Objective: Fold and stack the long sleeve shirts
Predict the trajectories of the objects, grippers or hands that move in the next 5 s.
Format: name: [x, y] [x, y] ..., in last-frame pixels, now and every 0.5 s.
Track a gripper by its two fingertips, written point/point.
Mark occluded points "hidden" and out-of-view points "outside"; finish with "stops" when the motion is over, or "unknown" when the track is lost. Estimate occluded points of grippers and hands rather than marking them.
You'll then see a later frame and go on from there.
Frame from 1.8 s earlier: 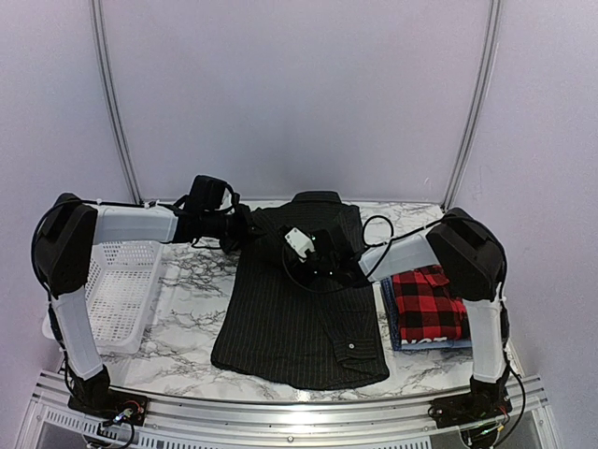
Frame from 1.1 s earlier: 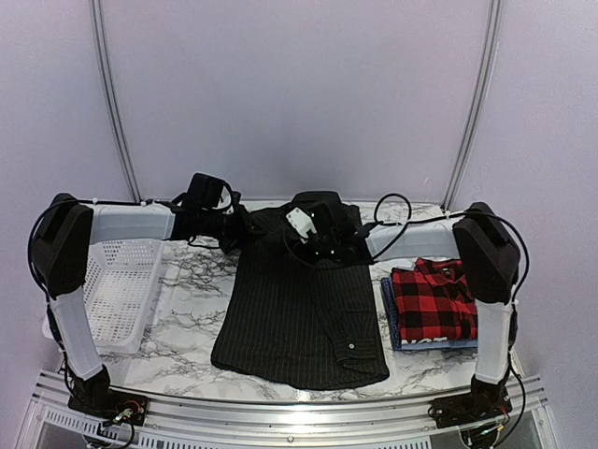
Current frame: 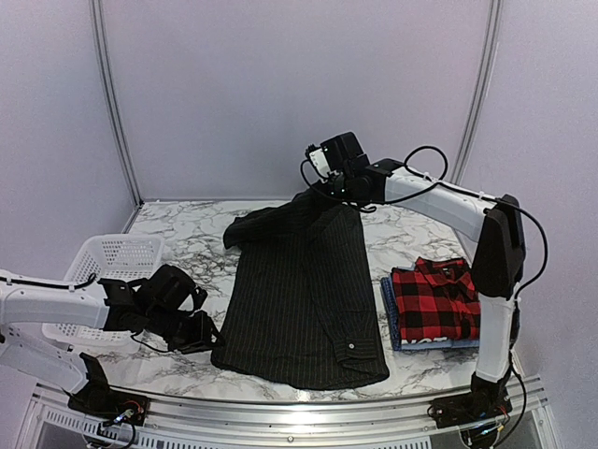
black pinstriped long sleeve shirt: [300, 297] [300, 297] [300, 296] [308, 289] [318, 284] [325, 284] [326, 284] stops
robot's left gripper: [214, 347]/[224, 343] [207, 351]/[216, 349] [217, 353]/[218, 353] [241, 337]/[241, 337] [272, 345]/[272, 345] [291, 350]/[291, 350] [299, 343]/[299, 343] [280, 319]/[280, 319] [294, 347]/[294, 347] [303, 352]/[303, 352] [318, 348]/[318, 348]
robot's right gripper: [324, 192]/[324, 192] [325, 193]/[325, 193] [325, 183]/[325, 183] [350, 147]/[351, 146] [394, 129]/[394, 129] [404, 134]/[405, 134] [407, 133]/[407, 133] [406, 133]/[406, 133] [404, 137]/[404, 137] [403, 114]/[403, 114] [399, 117]/[399, 117]

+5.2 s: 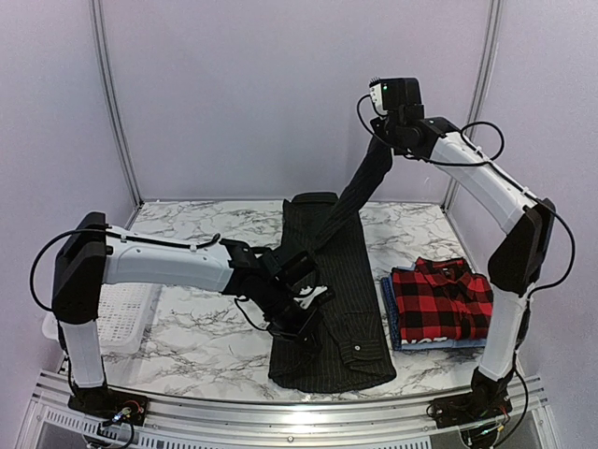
black pinstriped long sleeve shirt: [330, 284] [329, 288] [331, 288] [331, 291] [331, 294] [330, 297] stops
robot's left gripper: [320, 352]/[320, 352] [321, 362]/[321, 362] [327, 364]/[327, 364] [321, 361]/[336, 364] [298, 268]/[313, 264] [292, 236]/[301, 231] [282, 233]/[290, 227] [283, 234]/[291, 226] [283, 228]/[292, 221] [272, 231]/[283, 223] [284, 274]/[296, 270]
robot's right gripper: [396, 121]/[397, 121] [383, 133]/[384, 133] [381, 131]/[381, 131] [377, 142]/[377, 141] [368, 163]/[369, 163] [360, 194]/[360, 194] [334, 236]/[334, 236] [316, 309]/[330, 296] [315, 298]/[331, 287] [307, 307]/[320, 301] [310, 324]/[322, 320]

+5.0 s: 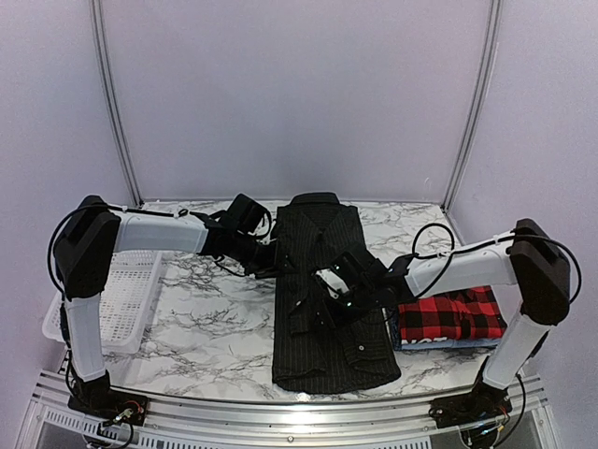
robot's left gripper: [284, 274]/[296, 271] [283, 273]/[295, 270] [283, 271]/[295, 268] [281, 270]/[293, 267] [279, 276]/[291, 273] [276, 301]/[288, 300] [277, 313]/[289, 312] [277, 310]/[289, 308] [279, 307]/[291, 306] [280, 322]/[291, 322] [296, 346]/[305, 347]
robot's right gripper: [311, 325]/[323, 321] [307, 323]/[312, 322] [311, 306]/[311, 306] [331, 296]/[331, 296] [323, 330]/[331, 328] [332, 315]/[348, 309] [330, 316]/[345, 305] [332, 318]/[336, 314] [327, 320]/[327, 320] [336, 326]/[337, 326] [347, 339]/[347, 339]

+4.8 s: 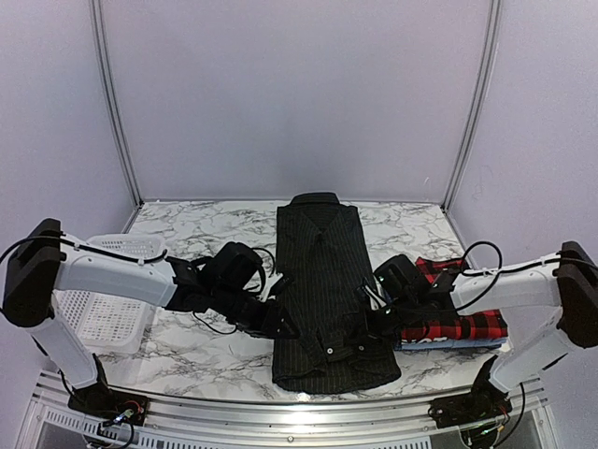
robot's left gripper: [289, 336]/[299, 336] [305, 356]/[316, 358] [306, 350]/[320, 352] [303, 348]/[320, 351] [309, 347]/[316, 348] [312, 345]/[313, 346] [300, 342]/[313, 343] [303, 342]/[319, 343] [315, 338]/[316, 338] [307, 328]/[307, 328] [293, 338]/[302, 336]

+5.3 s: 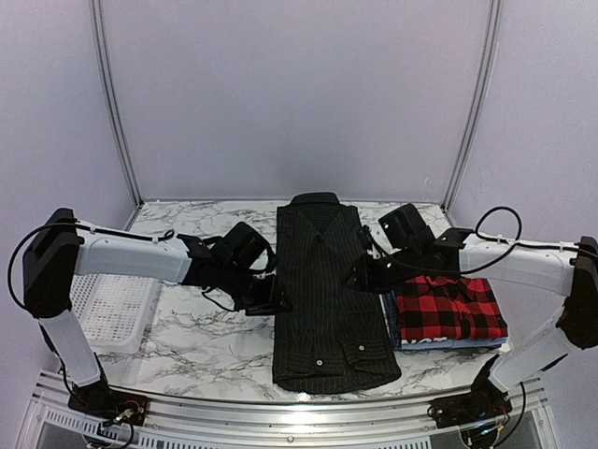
robot's left gripper: [277, 311]/[291, 308] [297, 230]/[310, 226] [296, 229]/[306, 222] [298, 231]/[307, 223] [297, 230]/[304, 222] [293, 227]/[300, 220] [293, 207]/[302, 198] [276, 222]/[287, 214] [265, 261]/[277, 254] [268, 266]/[280, 260] [274, 265]/[278, 263]
robot's right gripper: [342, 283]/[354, 285] [338, 242]/[348, 244] [332, 245]/[341, 246] [332, 250]/[339, 251] [337, 252]/[338, 252] [343, 251]/[344, 251] [340, 236]/[347, 237] [317, 236]/[322, 236] [318, 245]/[326, 245] [315, 246]/[327, 245] [324, 227]/[338, 225]

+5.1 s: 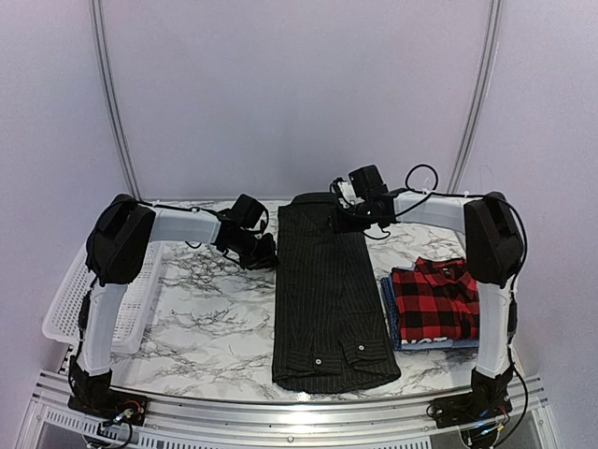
black pinstriped long sleeve shirt: [329, 301] [327, 300] [309, 297] [283, 290] stops
robot's left gripper: [275, 264]/[277, 263] [272, 264]/[272, 264] [252, 262]/[252, 262] [224, 257]/[230, 254] [212, 279]/[228, 274] [210, 331]/[227, 326] [218, 348]/[236, 343] [222, 352]/[238, 346] [232, 360]/[244, 355] [239, 359]/[245, 356] [241, 359]/[244, 358]
robot's right gripper: [327, 226]/[341, 224] [337, 240]/[352, 238] [340, 243]/[355, 242] [335, 266]/[351, 263] [326, 307]/[344, 301] [333, 328]/[353, 325] [328, 340]/[349, 340] [323, 339]/[341, 341] [325, 349]/[337, 351] [333, 343]/[343, 347] [332, 341]/[338, 344]

